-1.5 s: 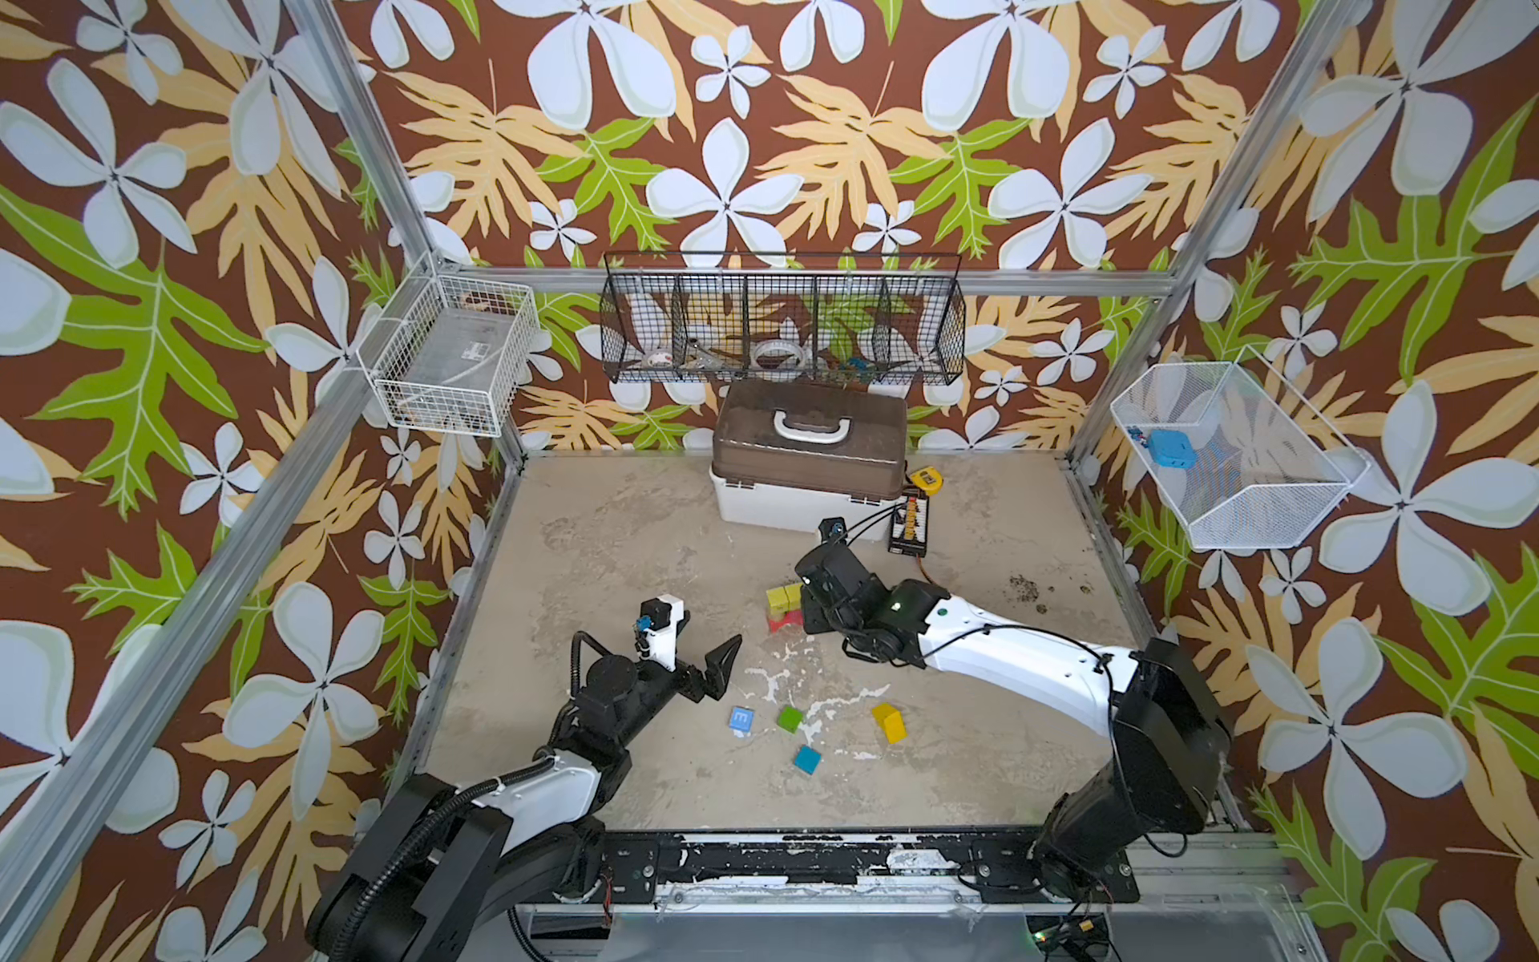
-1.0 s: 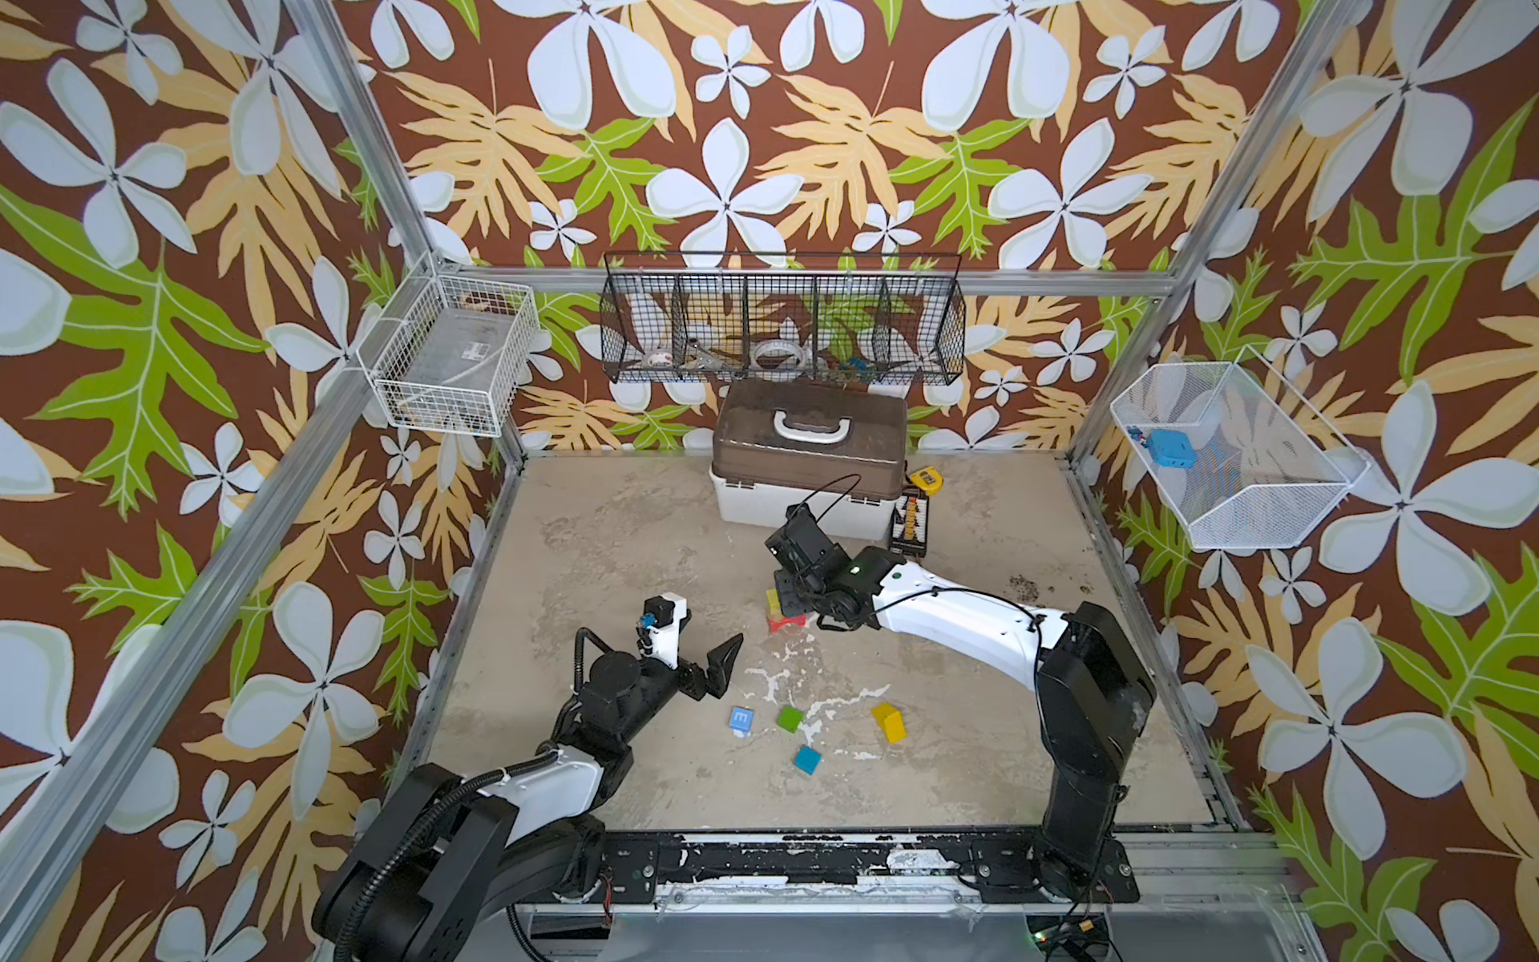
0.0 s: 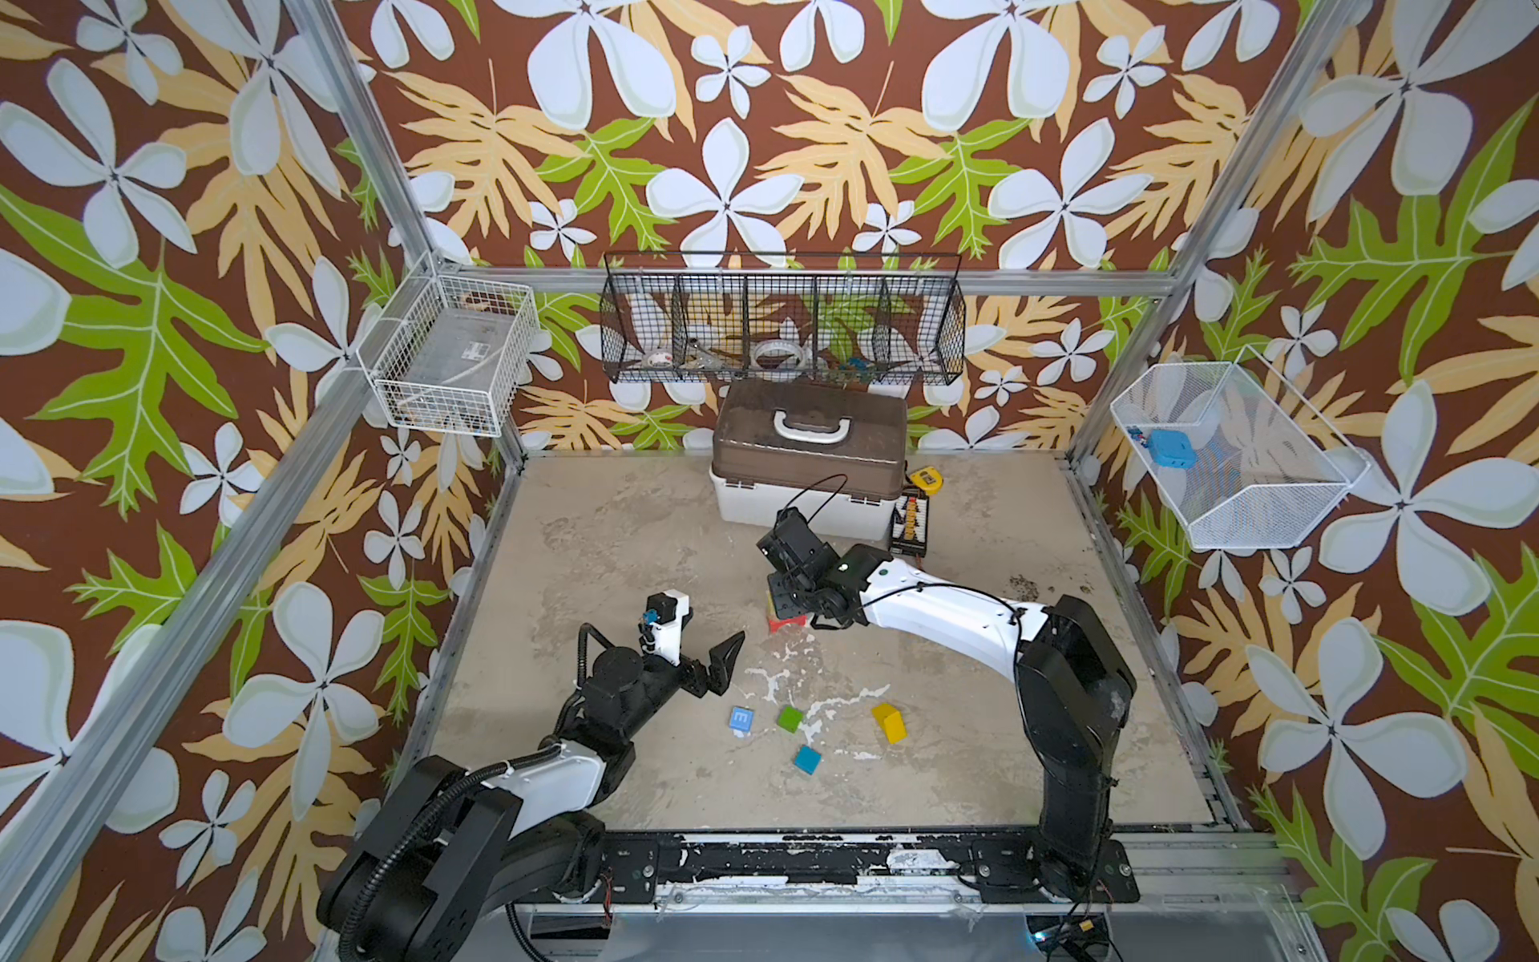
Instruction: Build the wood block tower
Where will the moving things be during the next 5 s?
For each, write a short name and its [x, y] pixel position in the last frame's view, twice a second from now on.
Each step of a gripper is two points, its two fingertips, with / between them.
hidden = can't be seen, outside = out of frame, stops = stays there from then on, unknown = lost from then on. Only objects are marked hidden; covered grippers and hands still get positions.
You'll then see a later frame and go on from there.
robot's right gripper: [785, 588]/[800, 584] [783, 588]/[798, 584] [785, 590]/[800, 586] [783, 589]/[799, 584] [781, 589]/[803, 583] [782, 588]/[805, 581] [783, 588]/[805, 581] [783, 587]/[806, 581] [784, 586]/[805, 580] [781, 585]/[806, 578] [801, 570]/[837, 562]

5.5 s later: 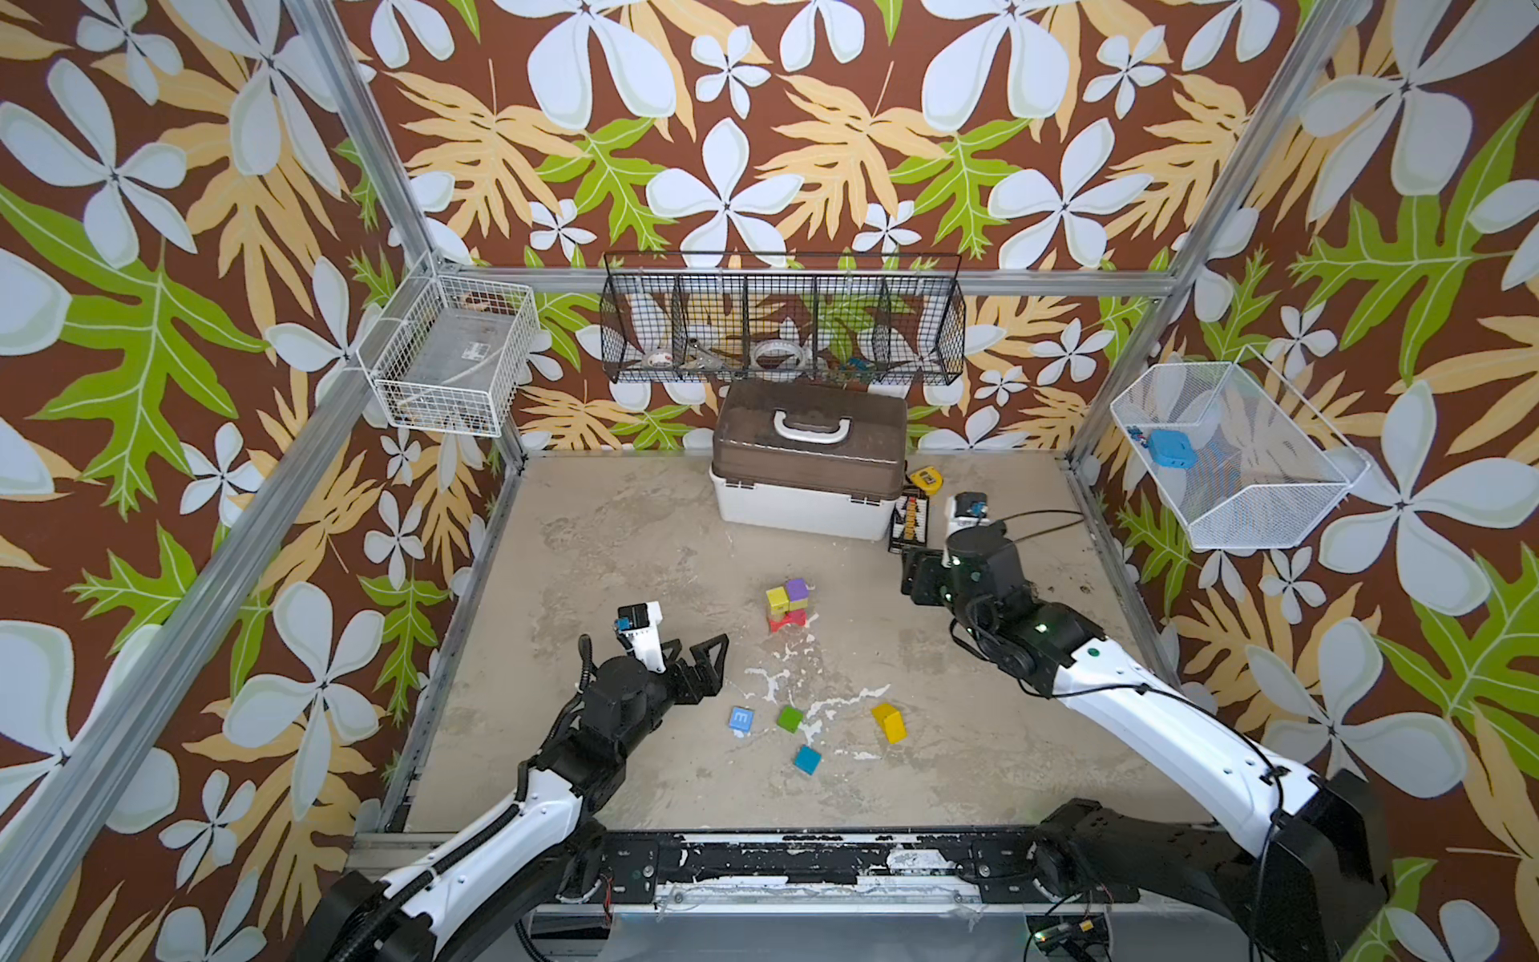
robot's left gripper: [680, 643]/[726, 639] [713, 701]/[759, 706] [708, 717]/[748, 723] [723, 720]/[759, 728] [725, 714]/[756, 722] [731, 713]/[757, 720] [735, 712]/[764, 721] [738, 715]/[764, 724] [732, 719]/[758, 729] [741, 716]/[759, 722] [774, 626]/[795, 632]
robot's right gripper: [903, 552]/[946, 555] [978, 588]/[1027, 605] [988, 592]/[1037, 614] [981, 587]/[1027, 606] stops

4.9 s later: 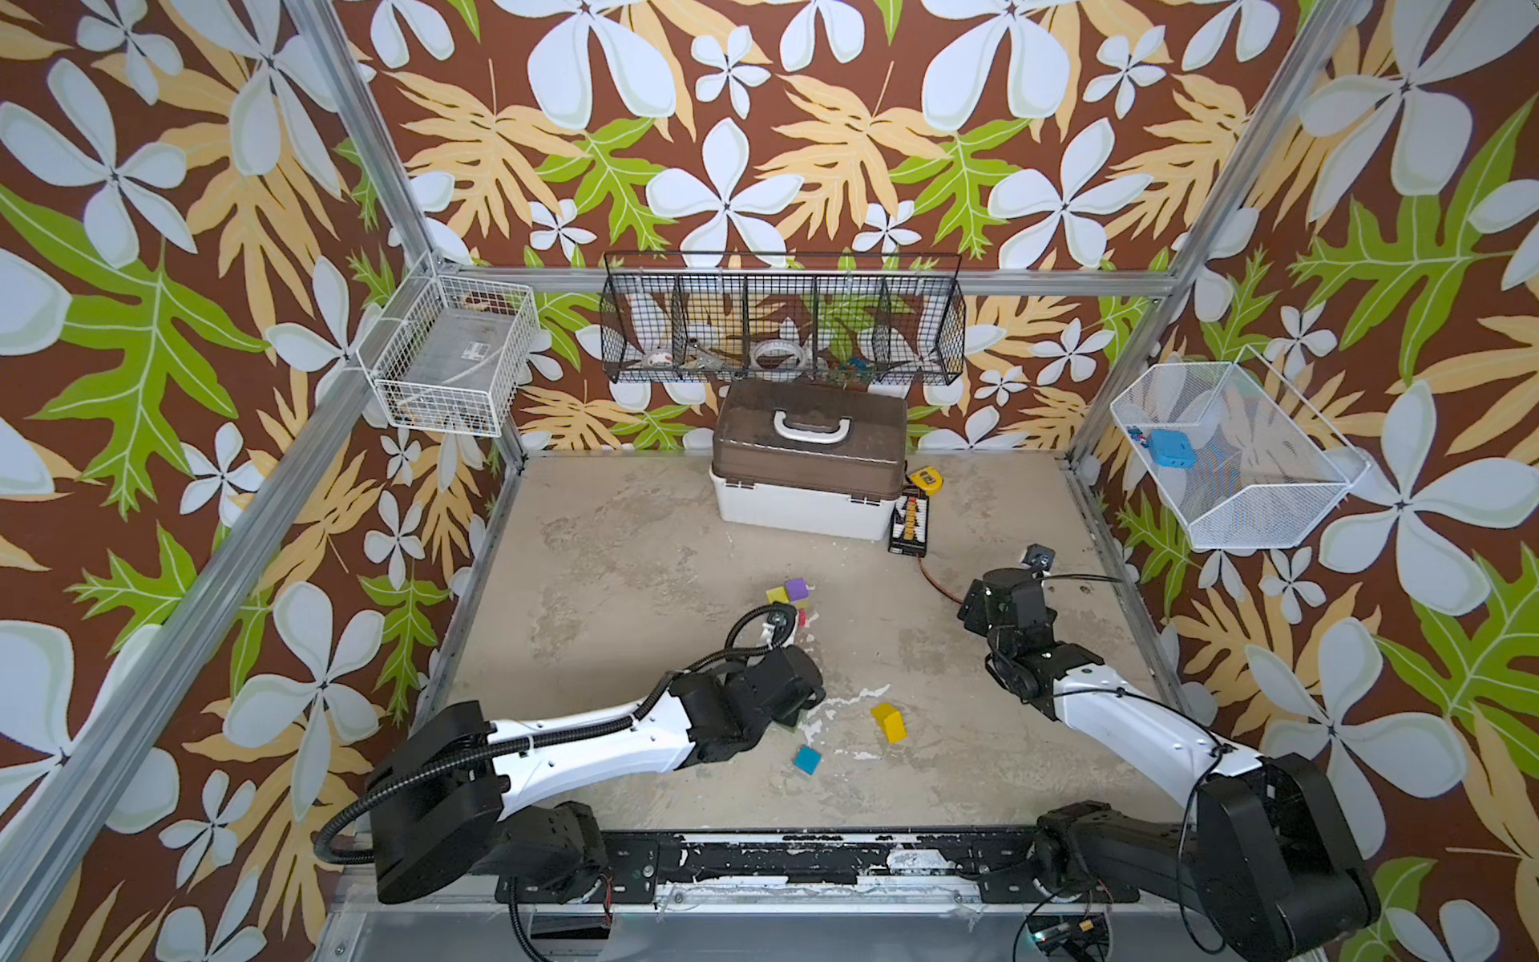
robot's left gripper: [771, 665]/[791, 671] [773, 548]/[790, 563] [762, 532]/[776, 549] [765, 583]/[776, 600] [776, 585]/[786, 601] stops

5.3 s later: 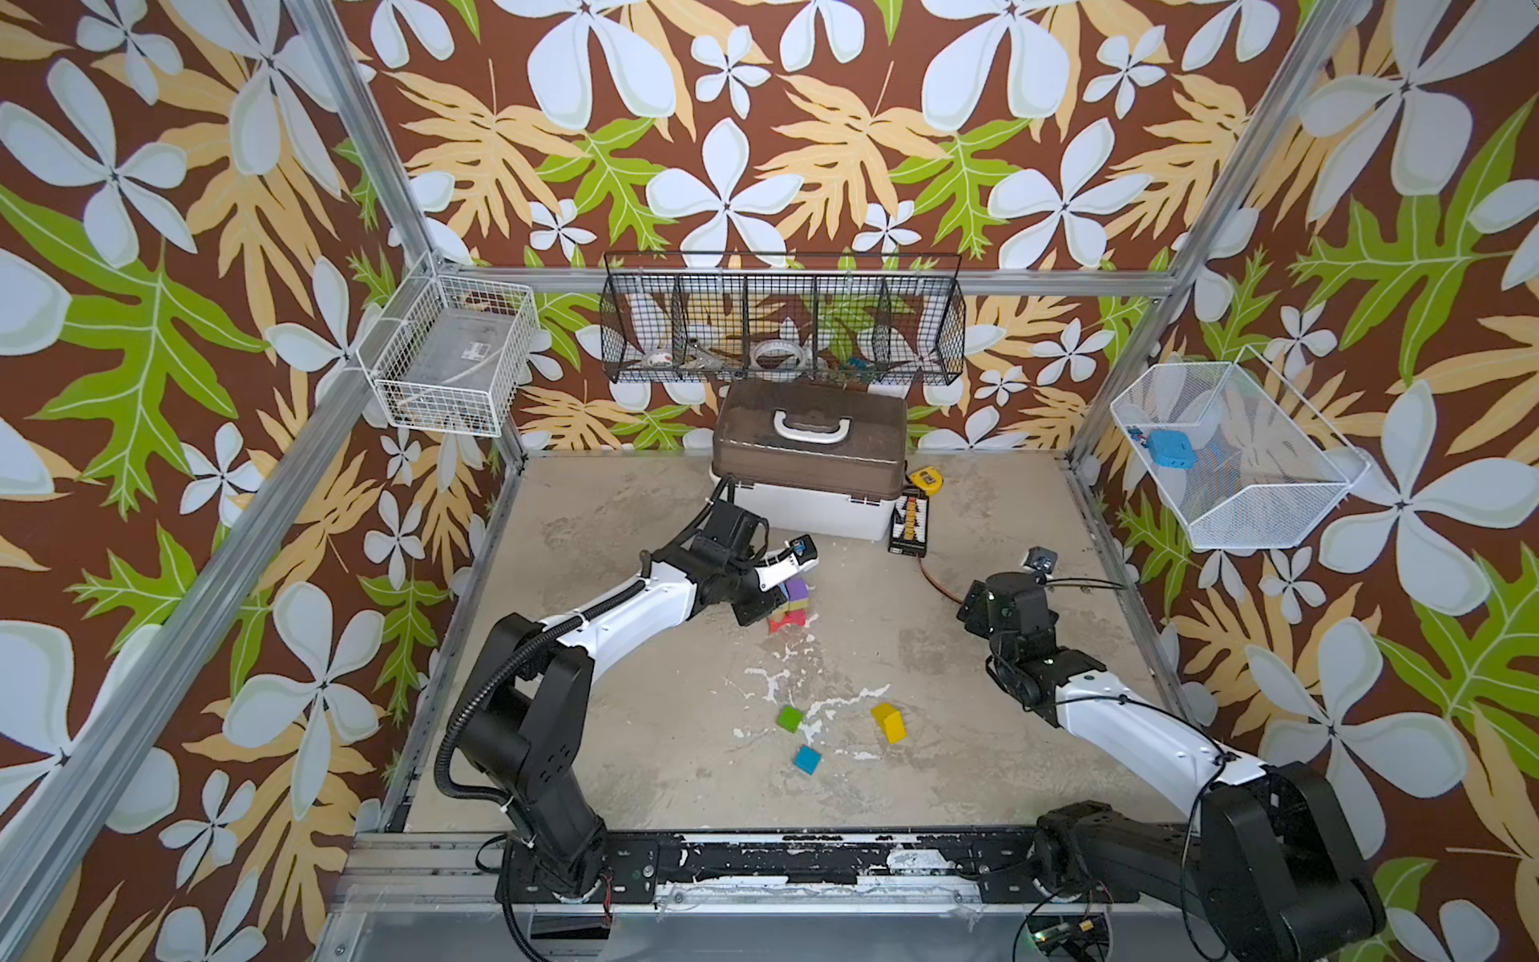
robot's left gripper: [778, 584]/[785, 601] [774, 573]/[790, 606] [748, 523]/[792, 575] [658, 586]/[719, 591] [665, 604]/[721, 591] [703, 603]/[756, 593] stops
robot's right gripper: [977, 588]/[1024, 607] [976, 588]/[1024, 607] [976, 588]/[1024, 607] [957, 571]/[1002, 586] [858, 572]/[899, 573] [827, 579]/[868, 577] [811, 584]/[851, 580] stops

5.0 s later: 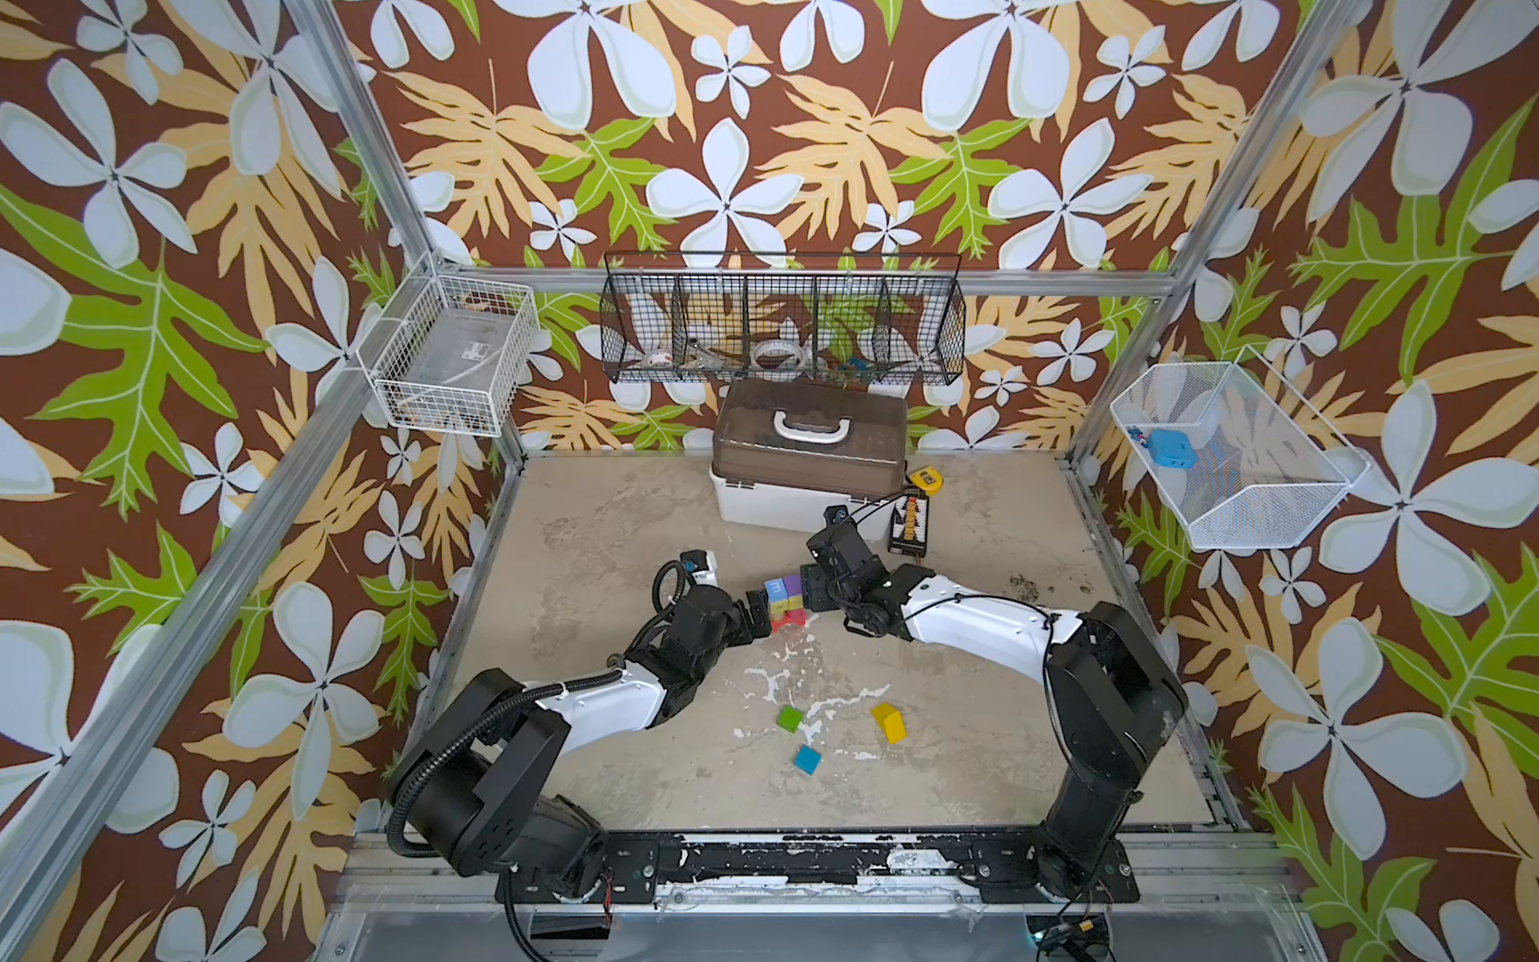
robot's left gripper: [712, 603]/[766, 594] [712, 603]/[766, 594] [708, 586]/[764, 577] [718, 568]/[775, 562] [717, 575]/[774, 570] [717, 575]/[774, 570] [717, 576]/[774, 570] [717, 576]/[774, 571] [718, 578]/[774, 574] [718, 572]/[774, 567] [634, 603]/[695, 592]
robot's right gripper: [805, 578]/[844, 573] [810, 579]/[850, 575] [800, 551]/[839, 548] [791, 551]/[824, 546] [791, 560]/[821, 554] [790, 563]/[820, 557] [790, 565]/[819, 559] [790, 567]/[818, 561] [790, 564]/[819, 559] [798, 558]/[828, 553] [851, 599]/[890, 598]

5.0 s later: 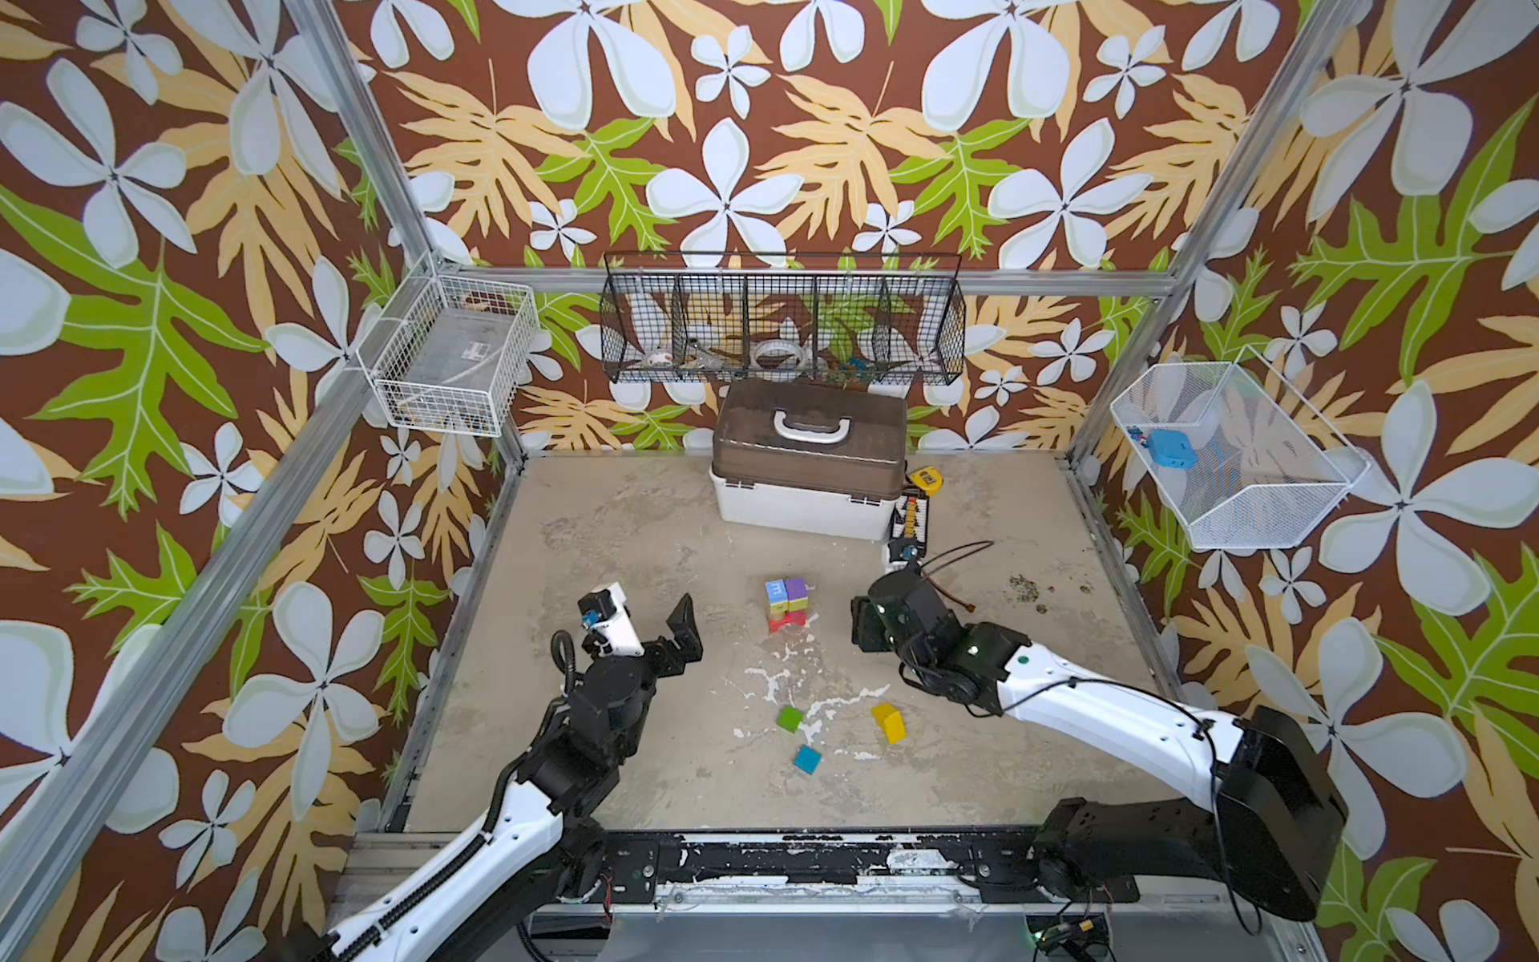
robot's left gripper: [629, 610]/[689, 598] [608, 638]/[670, 626] [612, 638]/[674, 627] [612, 638]/[674, 627] [613, 637]/[675, 627] [614, 637]/[675, 627] [614, 637]/[676, 627] [614, 637]/[676, 627] [615, 637]/[676, 627] [628, 633]/[690, 630] [676, 628]/[732, 647]
robot's right gripper: [852, 605]/[891, 604] [838, 706]/[876, 704] [794, 751]/[837, 746] [796, 773]/[843, 764] [824, 764]/[866, 760] [833, 739]/[874, 739] [838, 718]/[869, 720] [834, 723]/[858, 722] [834, 728]/[855, 727] [826, 696]/[842, 695] [854, 598]/[870, 599]

